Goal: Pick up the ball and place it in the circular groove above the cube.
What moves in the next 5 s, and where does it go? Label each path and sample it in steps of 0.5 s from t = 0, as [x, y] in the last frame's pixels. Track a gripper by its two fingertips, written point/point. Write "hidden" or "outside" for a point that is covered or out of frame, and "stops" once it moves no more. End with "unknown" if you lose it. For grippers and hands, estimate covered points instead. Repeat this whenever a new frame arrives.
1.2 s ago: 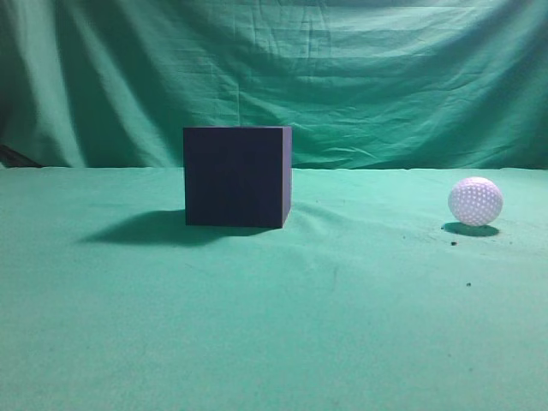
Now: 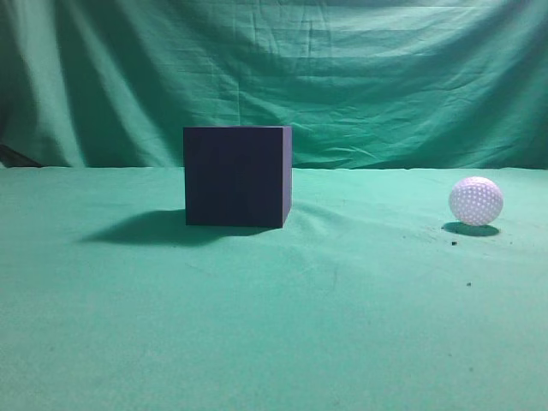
white dimpled ball: [475, 201] [475, 201] [475, 201] [475, 201] [475, 201] [460, 170] [364, 130] [254, 98] [250, 109] [245, 119] [242, 127]
robot's right gripper: outside outside outside [487, 125]/[509, 123] [430, 207]/[477, 200] [443, 207]/[470, 203] [281, 57]/[308, 60] [228, 109]/[256, 111] [209, 115]/[256, 118] outside outside

